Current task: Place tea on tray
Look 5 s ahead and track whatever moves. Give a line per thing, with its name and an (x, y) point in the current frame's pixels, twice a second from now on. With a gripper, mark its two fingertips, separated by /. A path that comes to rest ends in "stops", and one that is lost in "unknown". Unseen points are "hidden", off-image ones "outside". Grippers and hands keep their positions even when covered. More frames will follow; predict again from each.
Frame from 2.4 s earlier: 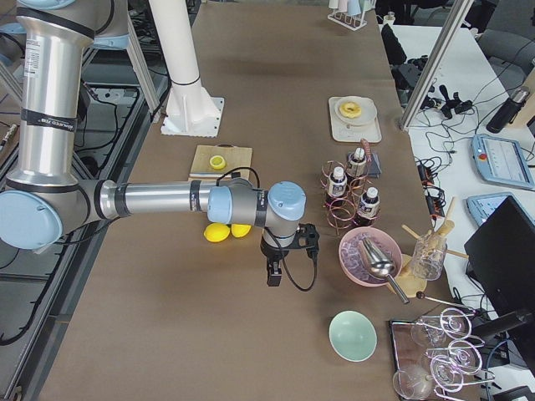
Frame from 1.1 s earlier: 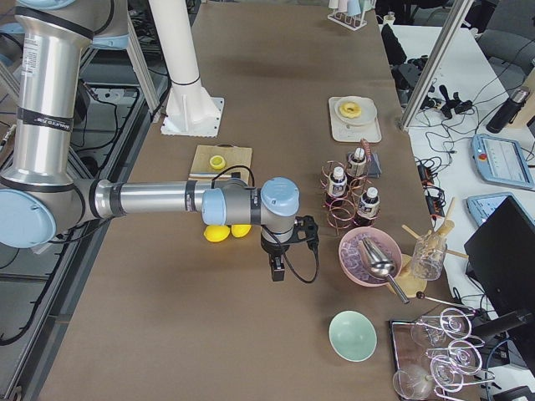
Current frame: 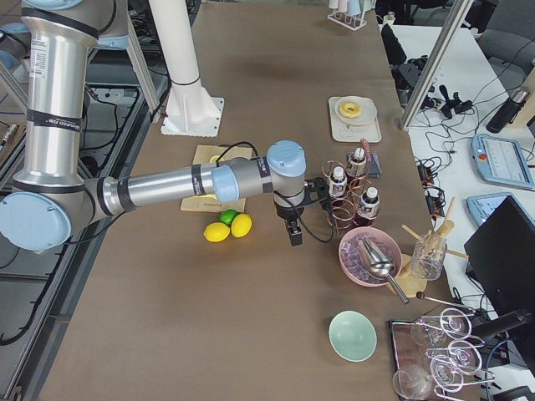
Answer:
dark tea bottle with white cap: (335, 189) (335, 189) (335, 189) (335, 189) (335, 189) (335, 189) (335, 189) (334, 183) (332, 162) (330, 142) (320, 126)
robot's right gripper: (287, 217)/(295, 242) (306, 178)/(310, 201) (322, 166)/(326, 186) (327, 166)/(331, 182) (333, 163)/(336, 177) (336, 167)/(340, 180) (336, 168)/(340, 179) (337, 168)/(339, 174) (342, 160)/(344, 167) (339, 124)/(340, 131) (321, 86)/(321, 92)

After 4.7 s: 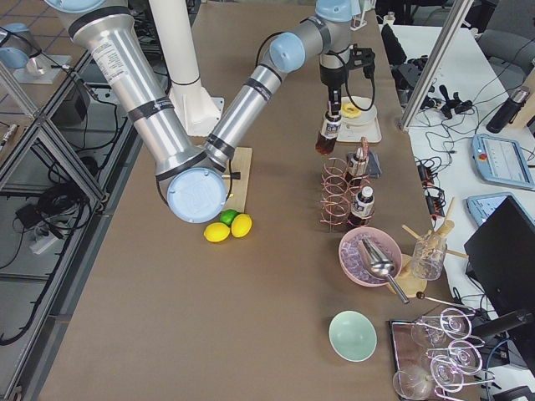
dark tea bottle with white cap: (329, 134) (315, 122) (302, 110) (289, 99) stops
robot's left gripper: outside outside outside outside outside outside outside (312, 9)/(308, 13) (308, 35)/(306, 41) (295, 54)/(295, 63) (292, 67)/(291, 77)
robot's right gripper: (333, 106)/(334, 113) (311, 78)/(311, 84) (296, 72)/(295, 77) (292, 78)/(292, 82) (291, 81)/(291, 85) (292, 77)/(291, 85) (303, 80)/(304, 95) (308, 121)/(312, 137) (300, 168)/(308, 187) (292, 209)/(300, 232) (287, 225)/(295, 250)

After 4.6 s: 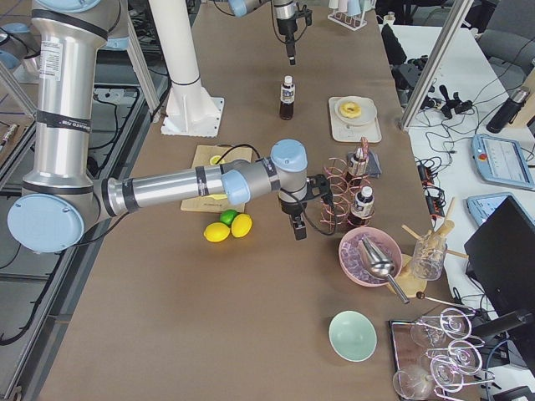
dark tea bottle with white cap: (287, 99) (287, 99) (287, 99) (287, 99) (287, 99) (287, 99) (288, 97) (295, 97) (316, 102) (337, 106) (351, 110)
robot's left gripper: (294, 56)/(294, 65) (292, 68)/(292, 78) (288, 75)/(287, 85) (288, 77)/(287, 85) (291, 76)/(290, 84) (291, 78)/(291, 85) (291, 80)/(290, 84) (297, 73)/(297, 77) (322, 72)/(323, 76) (349, 77)/(350, 81) (360, 89)/(362, 93)
robot's right gripper: (291, 214)/(299, 237) (287, 225)/(295, 250) (287, 224)/(295, 249) (289, 223)/(297, 248) (291, 221)/(299, 246) (291, 221)/(300, 246) (291, 221)/(299, 246) (291, 221)/(299, 246) (289, 225)/(295, 252) (280, 238)/(281, 266) (274, 246)/(274, 274)

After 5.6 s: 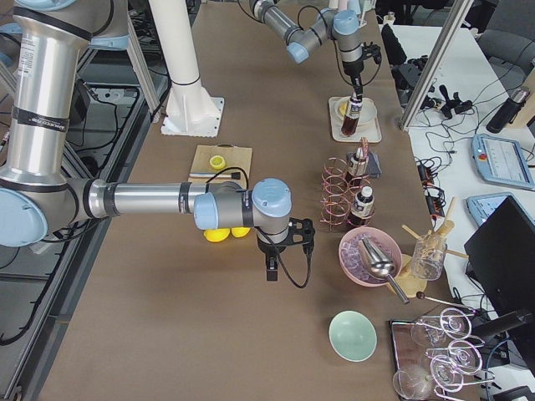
robot's left gripper: (359, 94)/(361, 98) (357, 97)/(358, 102) (356, 94)/(357, 104) (361, 81)/(363, 93) (344, 56)/(343, 67) (331, 21)/(326, 30) outside/(313, 3) outside outside outside outside
robot's right gripper: (273, 248)/(273, 276) (273, 248)/(273, 276) (273, 248)/(273, 276) (273, 248)/(273, 276) (267, 253)/(265, 281) (262, 259)/(259, 288) stops

